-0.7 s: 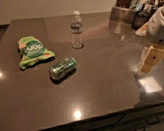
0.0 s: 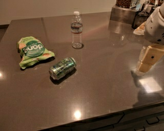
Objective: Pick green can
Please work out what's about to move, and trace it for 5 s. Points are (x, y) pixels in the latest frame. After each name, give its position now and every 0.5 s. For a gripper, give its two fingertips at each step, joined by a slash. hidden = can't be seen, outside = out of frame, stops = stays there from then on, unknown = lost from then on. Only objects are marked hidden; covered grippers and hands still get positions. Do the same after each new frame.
robot gripper: (134, 32)/(139, 74) (125, 33)/(132, 74) (116, 33)/(125, 73) (103, 38)/(115, 75) (90, 43)/(105, 77) (78, 47)/(96, 77) (70, 49)/(88, 77) (64, 52)/(82, 78) (61, 57)/(76, 79) (60, 60)/(71, 78) (62, 59)/(69, 72)

